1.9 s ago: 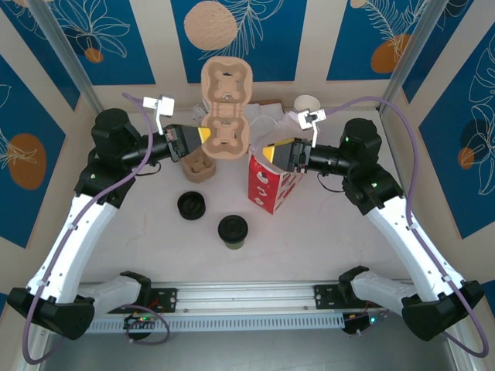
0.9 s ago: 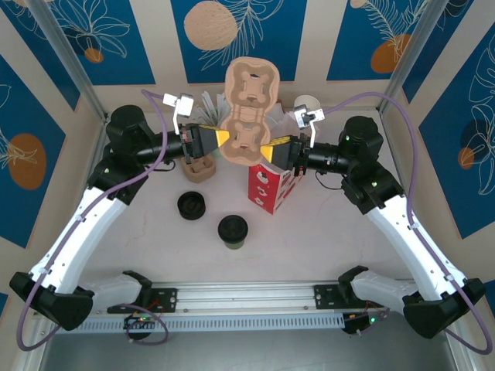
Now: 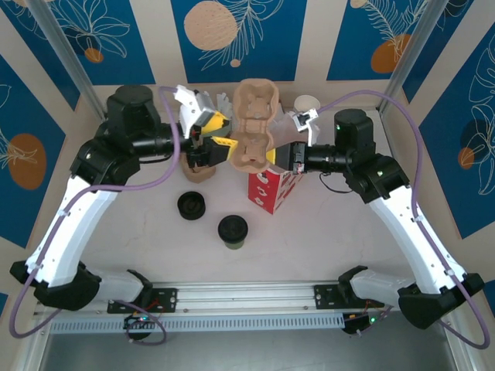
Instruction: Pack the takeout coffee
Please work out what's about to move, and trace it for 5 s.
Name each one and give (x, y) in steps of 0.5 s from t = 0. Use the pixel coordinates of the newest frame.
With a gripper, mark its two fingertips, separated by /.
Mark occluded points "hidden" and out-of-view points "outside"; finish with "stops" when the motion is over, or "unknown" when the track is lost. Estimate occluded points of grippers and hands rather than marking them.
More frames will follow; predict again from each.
brown pulp cup carrier: (254, 125) (248, 137) (243, 148) (240, 155) (243, 155) (248, 152) (253, 148) (262, 146) (275, 146) (281, 153) (285, 162)
red and white paper bag: (281, 163) (281, 163) (281, 163) (281, 163) (281, 163) (281, 163) (281, 163) (282, 167) (283, 173) (286, 179) (288, 185)
robot's left gripper: (229, 124)/(237, 143) (241, 138)/(247, 158) (238, 144)/(243, 163) (240, 150)/(243, 162) (241, 150)/(244, 160) (248, 146)/(251, 155) (253, 140)/(256, 148) (256, 139)/(259, 146) (272, 140)/(274, 147) (290, 148)/(291, 154) (290, 159)/(290, 163)
robot's right gripper: (268, 155)/(268, 155) (262, 175)/(262, 175) (257, 178)/(257, 178) (257, 178)/(257, 178) (264, 175)/(268, 175) (302, 162)/(312, 165) (300, 154)/(314, 161) (300, 154)/(309, 158) (306, 152)/(307, 153) (309, 158)/(309, 158) (308, 165)/(308, 165)

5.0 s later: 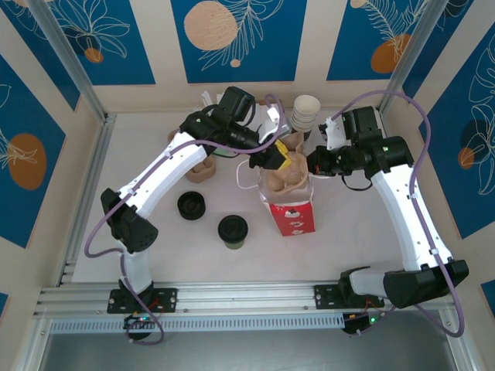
brown pulp cup carrier: (285, 162) (285, 165) (284, 168) (285, 168) (286, 168) (287, 167) (290, 167) (292, 167) stops
robot's left gripper: (290, 159)/(290, 164) (286, 163)/(287, 168) (286, 164)/(287, 169) (286, 165)/(287, 170) (287, 167)/(288, 172) (287, 169)/(288, 173) (290, 169)/(291, 173) (292, 168)/(293, 172) (291, 167)/(293, 171) (290, 167)/(292, 171) (293, 171)/(293, 176)
robot's right gripper: (308, 165)/(308, 165) (311, 168)/(311, 168) (307, 171)/(307, 171) (304, 170)/(304, 170) (305, 170)/(305, 170) (306, 164)/(315, 166) (319, 174)/(329, 179) (310, 188)/(318, 194) (312, 194)/(316, 197) (315, 199)/(315, 199) (317, 199)/(317, 199)

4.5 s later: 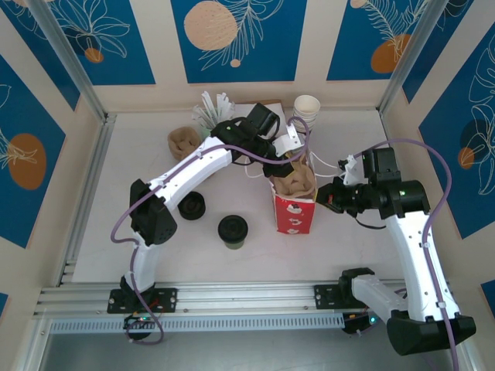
red and white paper bag: (292, 184) (294, 184) (295, 185) (295, 186) (296, 186) (297, 185) (299, 182) (299, 181) (299, 180) (300, 180) (303, 181)
robot's left gripper: (290, 167)/(292, 171) (293, 171)/(293, 175) (293, 174)/(293, 179) (294, 179)/(294, 184) (297, 179)/(298, 184) (298, 176)/(299, 181) (297, 169)/(298, 173) stops
robot's right gripper: (315, 199)/(315, 199) (317, 199)/(317, 199) (318, 197)/(318, 197) (317, 190)/(324, 194) (320, 181)/(331, 187) (318, 182)/(328, 188) (314, 200)/(321, 207) (313, 195)/(317, 200) (315, 193)/(315, 193) (317, 198)/(317, 198) (316, 198)/(316, 198)

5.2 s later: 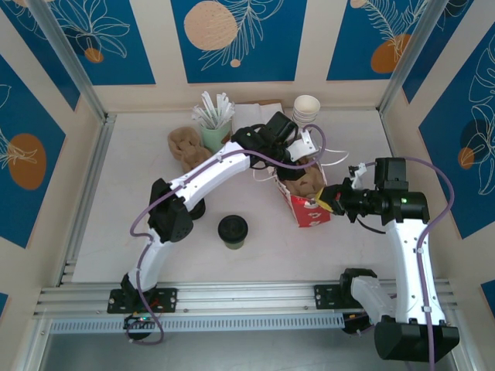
brown pulp cup carrier: (302, 172) (303, 171) (304, 170) (304, 171) (302, 171) (306, 175) (308, 181) (310, 185) stops
red and white paper bag: (304, 181) (306, 181) (308, 181) (308, 182) (309, 182) (313, 180) (315, 179) (317, 178) (314, 178) (309, 178) (306, 178)
robot's left gripper: (300, 169)/(302, 173) (305, 172)/(307, 177) (308, 174)/(309, 180) (307, 174)/(309, 180) (306, 172)/(310, 184) (305, 165)/(310, 181) (299, 149)/(307, 167) (282, 135)/(298, 150) (274, 147)/(293, 152) (281, 159)/(290, 160) (279, 159)/(281, 159)
robot's right gripper: (317, 198)/(317, 198) (320, 195)/(320, 195) (321, 194)/(322, 194) (332, 180)/(339, 187) (332, 166)/(341, 175) (328, 164)/(337, 173) (330, 163)/(340, 173) (330, 165)/(334, 170) (321, 167)/(323, 171) (320, 165)/(322, 170) (335, 150)/(343, 160)

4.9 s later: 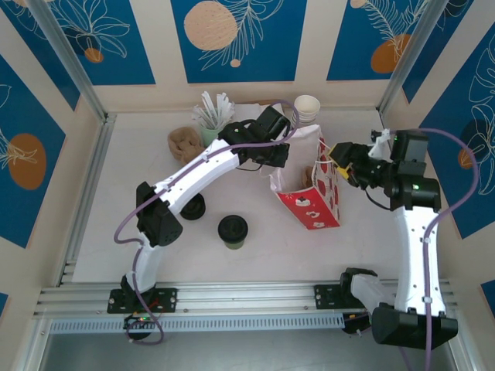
brown pulp cup carrier: (310, 187) (304, 186) (299, 185) (296, 185) (296, 185) (296, 185) (297, 179) (291, 184) (284, 193) (286, 198) (287, 202)
red and white paper bag: (306, 178) (306, 177) (306, 177) (306, 177) (306, 177) (306, 177) (309, 174) (302, 178) (293, 186) (289, 190) (287, 194)
robot's left gripper: (280, 158)/(282, 159) (279, 155)/(280, 155) (279, 151)/(285, 153) (268, 150)/(285, 154) (240, 152)/(261, 162) (225, 155)/(247, 166) (221, 148)/(243, 160) (222, 146)/(244, 158) (231, 149)/(249, 158) (280, 162)/(291, 168) (288, 180)/(295, 183)
robot's right gripper: (329, 153)/(336, 163) (340, 137)/(349, 145) (329, 130)/(339, 135) (323, 126)/(334, 128) (319, 129)/(333, 126) (308, 137)/(320, 133) (306, 133)/(307, 133) (296, 143)/(297, 143) (296, 143)/(297, 142) (301, 147)/(301, 147) (304, 147)/(305, 147)

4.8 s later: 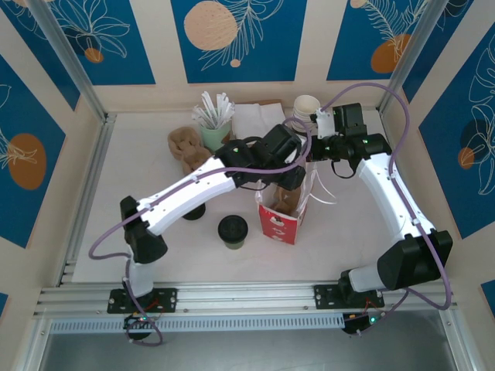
brown pulp cup carrier: (287, 201) (286, 203) (286, 204) (285, 205) (284, 206) (283, 206) (288, 209) (287, 209) (285, 208) (283, 210) (281, 210)
robot's left gripper: (290, 174)/(299, 178) (286, 181)/(293, 184) (286, 187)/(293, 191) (285, 182)/(295, 187) (284, 184)/(293, 188) (279, 183)/(286, 187) (288, 186)/(294, 191) (286, 186)/(290, 191) (284, 185)/(287, 187) (282, 194)/(283, 195) (277, 192)/(277, 192)
robot's right gripper: (303, 148)/(304, 148) (304, 149)/(305, 149) (308, 150)/(308, 150) (308, 150)/(308, 150) (308, 151)/(309, 151) (309, 153)/(309, 153) (311, 153)/(312, 153) (310, 153)/(310, 153) stops

